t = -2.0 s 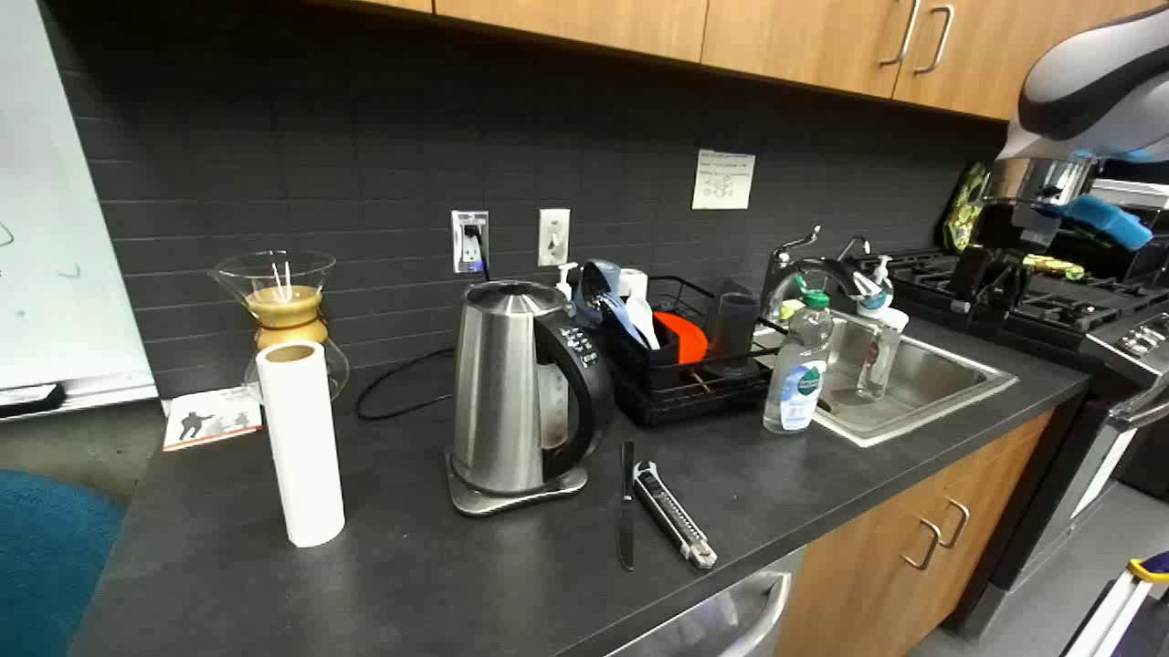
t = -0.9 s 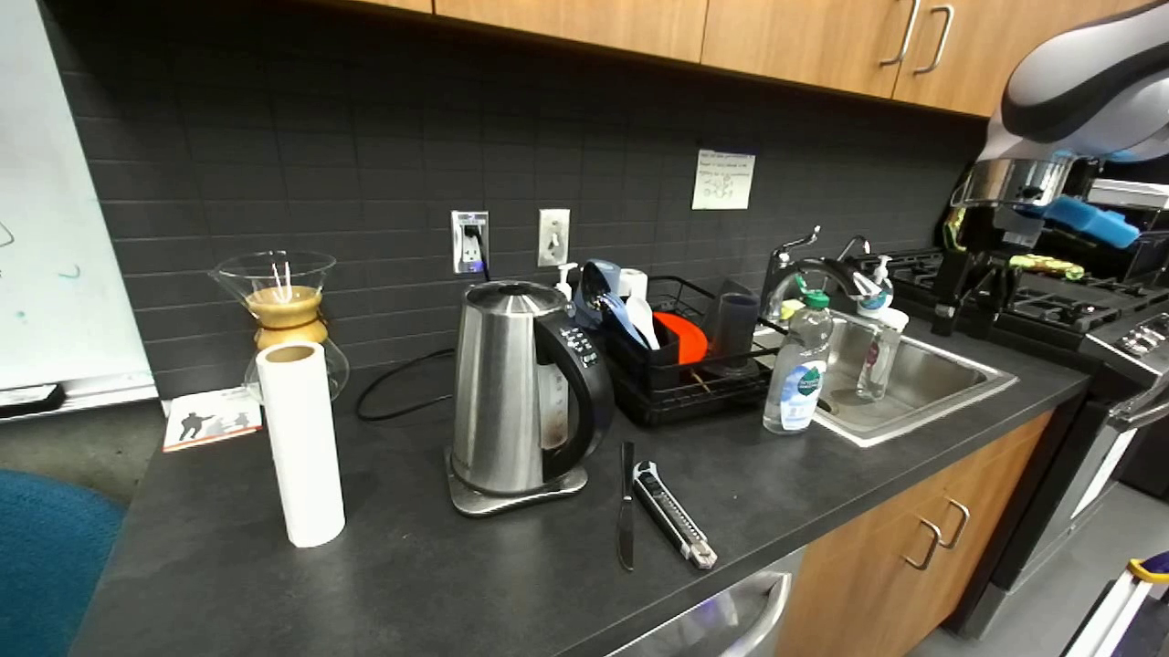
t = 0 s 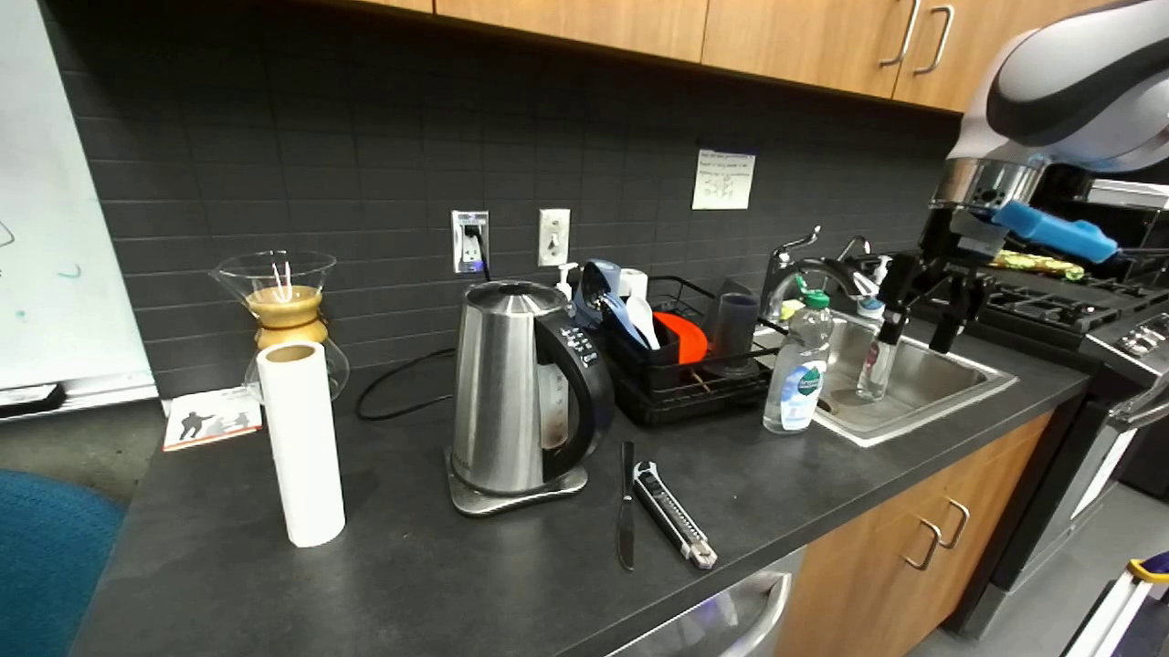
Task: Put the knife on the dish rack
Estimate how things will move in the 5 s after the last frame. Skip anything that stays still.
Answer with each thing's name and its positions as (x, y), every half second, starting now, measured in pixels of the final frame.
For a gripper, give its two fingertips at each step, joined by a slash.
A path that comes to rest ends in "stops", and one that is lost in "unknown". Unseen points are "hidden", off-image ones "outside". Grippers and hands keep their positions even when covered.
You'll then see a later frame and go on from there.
gripper: (934, 353)/(888, 346) (888, 372)/(833, 365) (857, 397)/(796, 397) (828, 425)/(763, 428) (784, 434)/(715, 436) (742, 429)/(672, 428) (713, 425)/(645, 418) (703, 434)/(637, 426) (688, 434)/(624, 427) (684, 443)/(621, 438) (680, 450)/(617, 446)

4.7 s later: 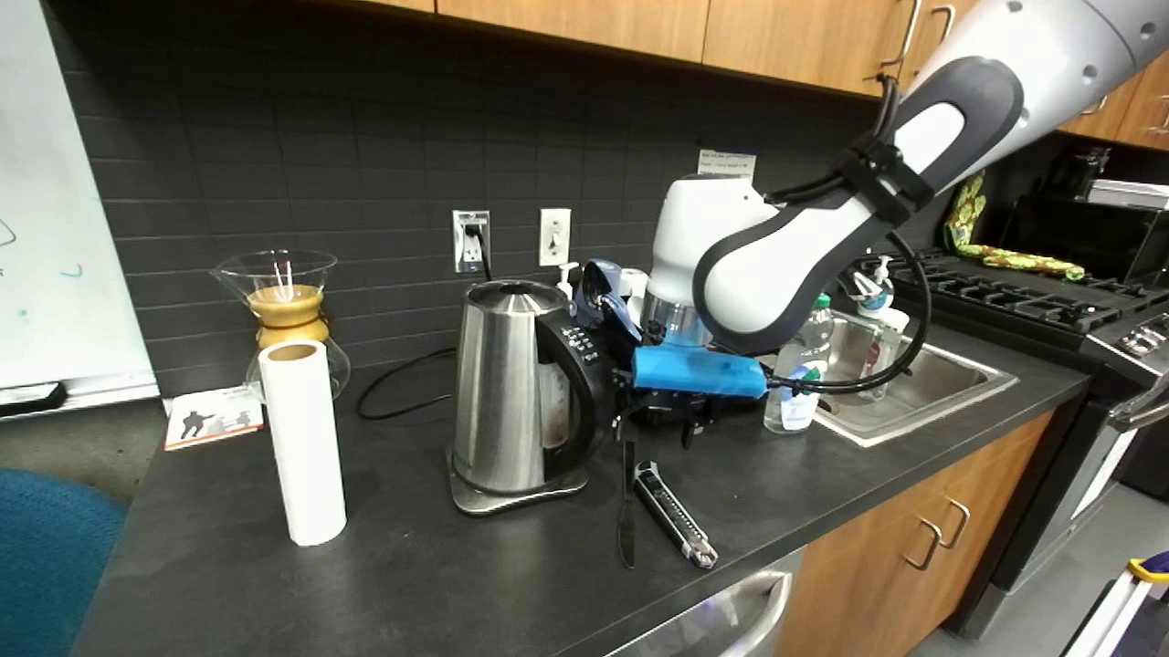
metal table knife: (626, 505) (626, 505) (626, 505) (626, 505) (643, 505) (641, 500) (635, 486) (643, 474) (655, 464) (680, 449) (694, 429)
gripper: (681, 447)/(619, 442) (680, 451)/(618, 449) (673, 454)/(612, 455) (658, 457)/(617, 457) (643, 453)/(630, 453) (637, 451)/(624, 450) (627, 437)/(614, 436) (633, 426)/(620, 425) (636, 414)/(623, 413) (648, 396)/(635, 395) (647, 374)/(635, 372)

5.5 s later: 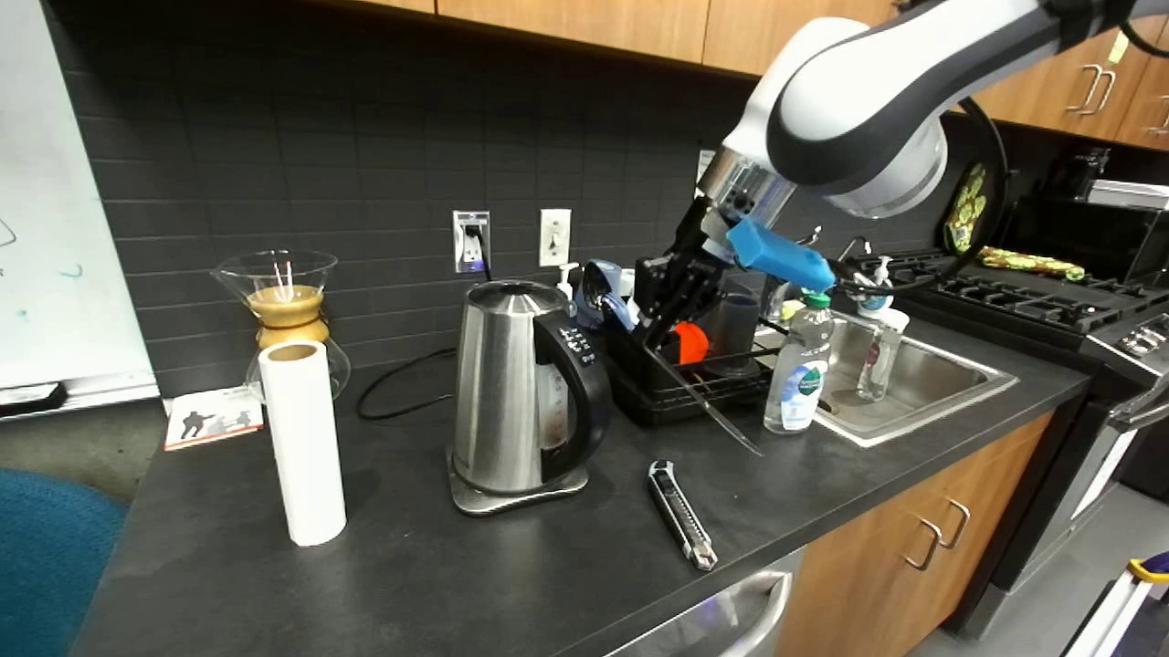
metal table knife: (703, 400) (706, 382) (694, 363) (686, 326) (676, 296) (664, 270) (652, 247) (637, 237) (623, 226) (624, 234) (626, 247)
gripper: (648, 345)/(637, 344) (648, 324)/(639, 322) (638, 300)/(629, 298) (636, 264)/(630, 261) (638, 235)/(633, 230) (633, 213)/(630, 209) (627, 190)/(624, 187) (614, 175)/(612, 172) (601, 170)/(598, 168) (604, 176)/(601, 176) (605, 189)/(603, 190)

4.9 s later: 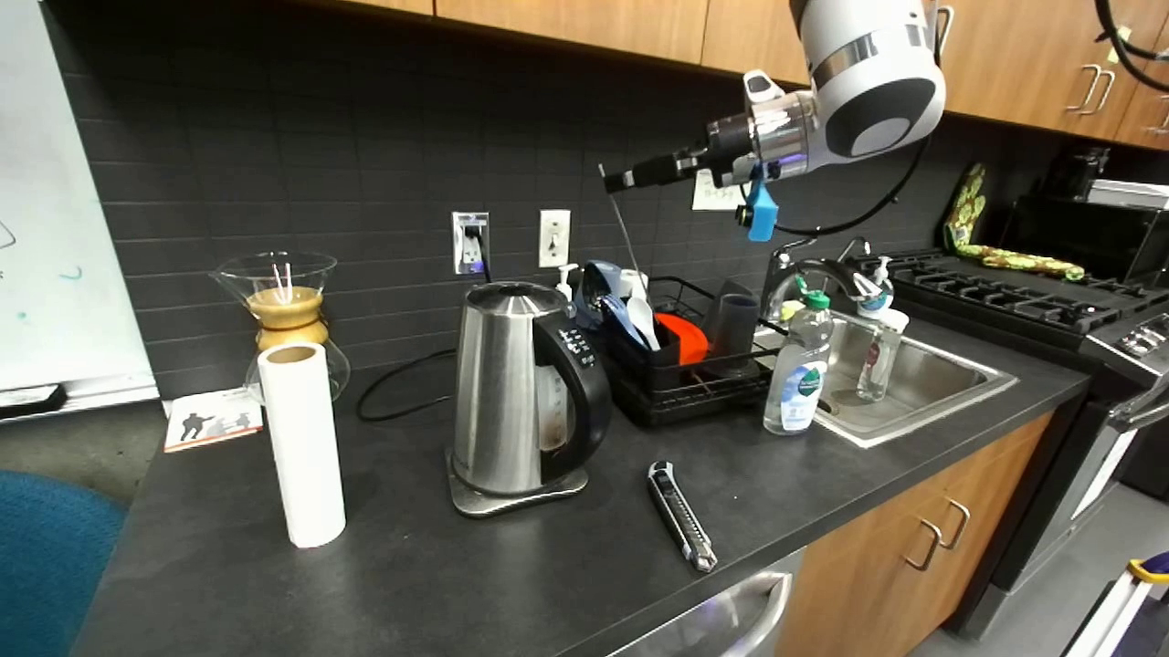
metal table knife: (626, 243) (624, 260) (617, 272) (619, 279) (619, 306) (619, 325) stops
gripper: (606, 185)/(603, 185) (601, 204)/(599, 206) (594, 217)/(592, 218) (595, 223)/(593, 225) (601, 225)/(594, 230) (618, 229)/(605, 238) (627, 236)/(616, 242) (643, 236)/(635, 239) (668, 236)/(665, 232) (707, 233)/(714, 220) (750, 245)/(759, 231)

